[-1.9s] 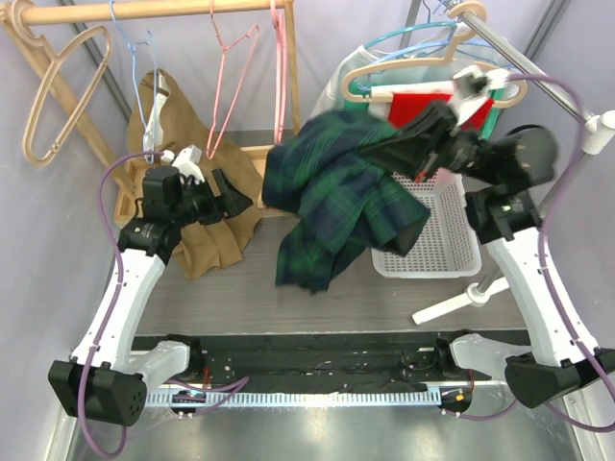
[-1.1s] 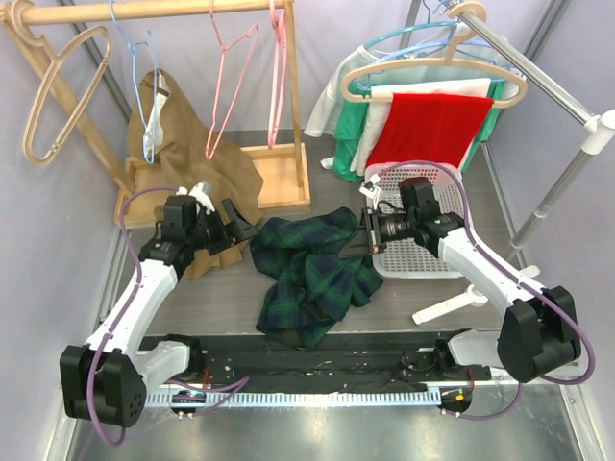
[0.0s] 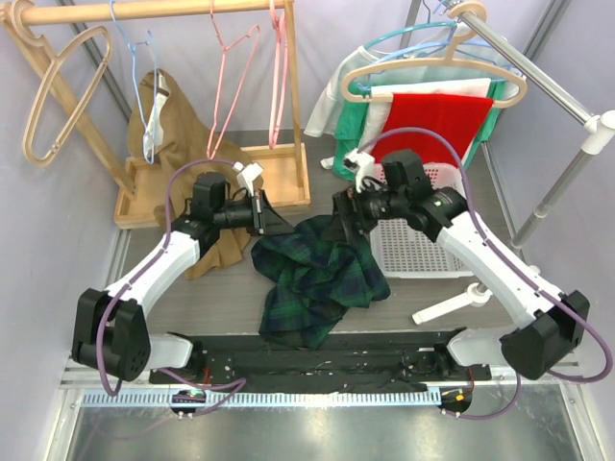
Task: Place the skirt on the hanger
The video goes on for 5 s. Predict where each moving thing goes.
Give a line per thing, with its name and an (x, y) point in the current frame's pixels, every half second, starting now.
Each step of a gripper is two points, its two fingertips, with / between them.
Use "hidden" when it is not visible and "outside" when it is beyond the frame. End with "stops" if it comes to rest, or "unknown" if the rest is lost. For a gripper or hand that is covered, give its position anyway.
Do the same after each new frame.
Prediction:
green plaid skirt: (316, 277) (315, 283) (319, 284) (327, 286) (332, 287) (327, 279) (307, 251) (300, 267) (299, 286) stops
robot's left gripper: (293, 228)/(293, 228) (284, 220)/(285, 220) (258, 216)/(279, 218) (258, 251)/(276, 248) (265, 278)/(283, 273) (275, 261)/(275, 261) (233, 172)/(233, 172) (239, 223)/(239, 223) (241, 243)/(241, 243) (243, 248)/(243, 248) (245, 247)/(245, 247)
robot's right gripper: (322, 236)/(342, 221) (278, 252)/(294, 233) (304, 247)/(304, 246) (334, 276)/(334, 276) (344, 295)/(345, 295) (347, 289)/(348, 289) (346, 223)/(346, 223) (343, 272)/(343, 272) (325, 252)/(351, 238) (307, 256)/(330, 245) (300, 269)/(324, 259)

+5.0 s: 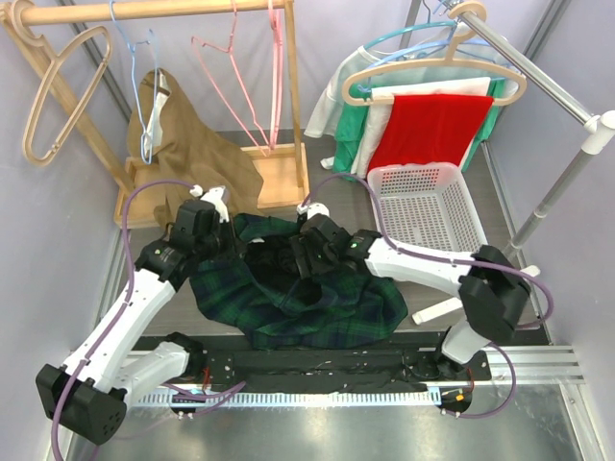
green plaid skirt: (299, 286) (299, 284) (299, 283) (299, 285) (299, 285) (298, 277) (284, 233) (273, 219) (287, 246) (293, 260) (293, 260)
robot's left gripper: (245, 247)/(245, 247) (244, 247)/(244, 247) (241, 245)/(241, 245) (240, 244)/(240, 244) (236, 243)/(236, 243) (221, 231)/(221, 231) (200, 170)/(200, 170) (207, 188)/(207, 188) (240, 237)/(240, 237) (250, 238)/(250, 238) (252, 238)/(252, 238)
robot's right gripper: (300, 268)/(324, 259) (315, 246)/(321, 244) (309, 246)/(336, 240) (297, 240)/(322, 235) (324, 243)/(334, 242) (345, 224)/(345, 224) (355, 150)/(355, 150) (360, 165)/(360, 165) (362, 225)/(363, 225) (324, 142)/(351, 137) (257, 118)/(282, 109)

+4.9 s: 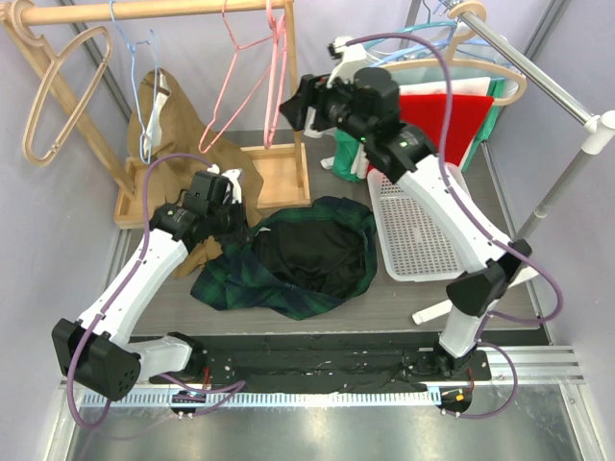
green plaid skirt: (293, 260) (293, 260) (293, 260) (293, 260) (293, 260) (293, 260) (293, 260) (293, 260) (290, 258) (284, 258) (280, 258)
pink plastic hanger: (276, 73) (270, 70) (272, 72) (280, 71) (287, 72) (291, 71) (293, 69) (359, 138) (334, 236) (309, 248) (296, 243)
robot's left gripper: (252, 238)/(252, 238) (252, 239)/(253, 239) (253, 239)/(253, 239) (253, 240)/(253, 240) (253, 242)/(253, 242) (253, 242)/(253, 242) (252, 241)/(253, 241) (248, 228)/(248, 228) (242, 219)/(242, 219) (250, 221)/(250, 221) (266, 233)/(273, 236)
robot's right gripper: (279, 109)/(305, 102) (235, 112)/(264, 101) (219, 99)/(256, 87) (256, 102)/(272, 100) (289, 100)/(296, 100) (294, 95)/(296, 94) (308, 97)/(309, 97) (397, 175)/(398, 175) (379, 258)/(379, 257) (351, 262)/(352, 261) (332, 258)/(333, 258)

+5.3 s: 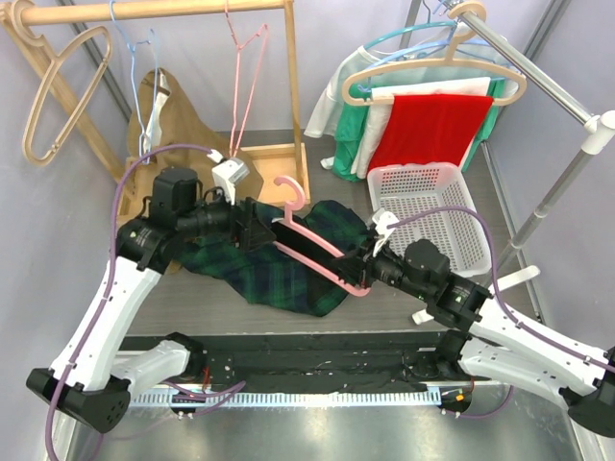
green plaid skirt: (280, 257) (277, 254) (277, 254) (279, 257) (278, 260) (280, 263) (272, 271) (267, 272) (262, 270) (262, 270) (263, 263)
pink plastic hanger: (295, 240) (296, 239) (299, 243) (297, 252) (291, 258) (289, 261) (291, 253) (273, 225) (267, 221) (261, 221) (261, 226)
robot's left gripper: (258, 222)/(276, 235) (237, 188)/(262, 211) (250, 192)/(265, 215) (266, 219)/(268, 235) (272, 235)/(272, 244) (279, 244)/(278, 256) (282, 253)/(282, 255) (267, 223)/(270, 225) (263, 220)/(265, 222) (257, 223)/(260, 225) (257, 228)/(259, 231)
robot's right gripper: (335, 258)/(335, 257) (337, 259)/(338, 259) (339, 264)/(339, 263) (341, 270)/(342, 270) (339, 272)/(339, 272) (338, 273)/(338, 272) (337, 256)/(354, 239) (344, 237)/(373, 226) (326, 274)/(336, 271) (341, 263)/(341, 263) (351, 195)/(351, 195)

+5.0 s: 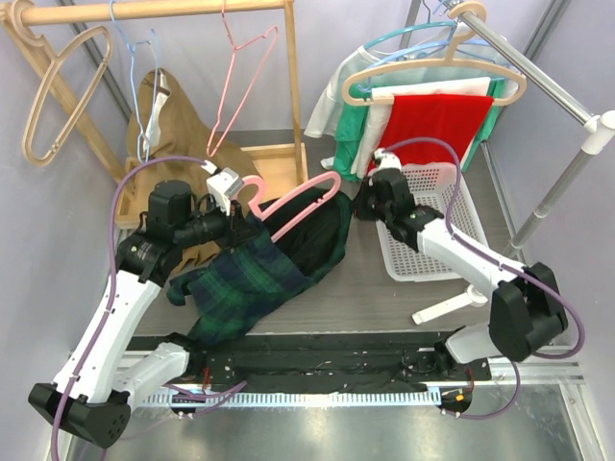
green plaid skirt: (263, 263) (263, 257) (272, 254) (275, 255) (276, 266) (277, 276) (276, 278) (275, 279) (275, 279) (279, 269) (278, 268)
pink plastic hanger: (261, 226) (256, 226) (269, 217) (275, 217) (283, 230) (290, 243) (292, 245) (293, 247) (292, 249) (297, 242) (298, 234)
robot's left gripper: (257, 228)/(259, 230) (252, 228)/(255, 230) (264, 210)/(267, 212) (265, 226)/(267, 229) (269, 239)/(270, 242) (283, 242)/(284, 244) (283, 244)/(284, 246) (283, 242)/(284, 244) (280, 240)/(281, 242) (246, 224)/(262, 232) (212, 208)/(239, 215)
robot's right gripper: (353, 206)/(353, 206) (346, 167)/(346, 167) (328, 174)/(328, 174) (316, 210)/(320, 205) (308, 221)/(315, 207) (300, 225)/(305, 212) (305, 231)/(307, 221) (301, 239)/(302, 231) (295, 242)/(295, 241) (303, 240)/(303, 240) (304, 233)/(304, 232)

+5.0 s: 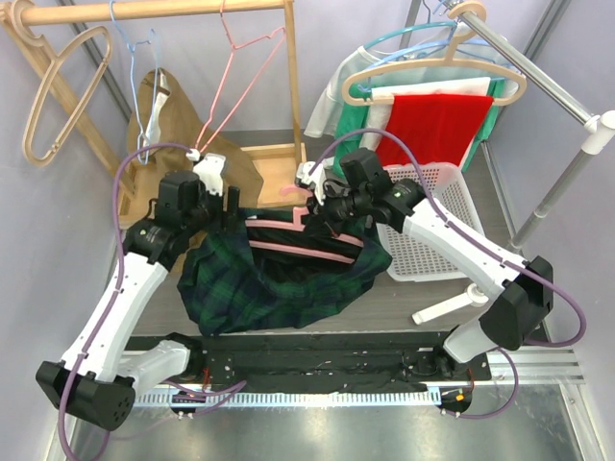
green plaid skirt: (278, 270) (285, 253) (287, 267) (287, 276) (286, 278) (285, 278) (281, 278) (277, 285) (292, 271) (294, 220) (294, 177)
pink plastic hanger: (298, 236) (294, 213) (290, 231) (286, 246) (286, 248) (286, 244) (280, 248) (278, 253) (286, 225) (286, 168) (290, 120)
robot's left gripper: (212, 208)/(238, 215) (204, 170)/(239, 184) (253, 182)/(266, 213) (270, 224)/(273, 237) (273, 240)/(275, 253) (275, 242)/(276, 244) (268, 246)/(268, 247) (267, 252)/(267, 254) (251, 209)/(269, 241) (197, 168)/(237, 179) (162, 153)/(208, 150)
robot's right gripper: (304, 233)/(304, 232) (300, 208)/(300, 207) (299, 217)/(299, 217) (294, 239)/(294, 239) (293, 241)/(293, 240) (293, 242)/(293, 232) (315, 239)/(319, 213) (323, 243)/(324, 234) (330, 234)/(330, 233) (329, 180)/(329, 179) (326, 138)/(327, 138)

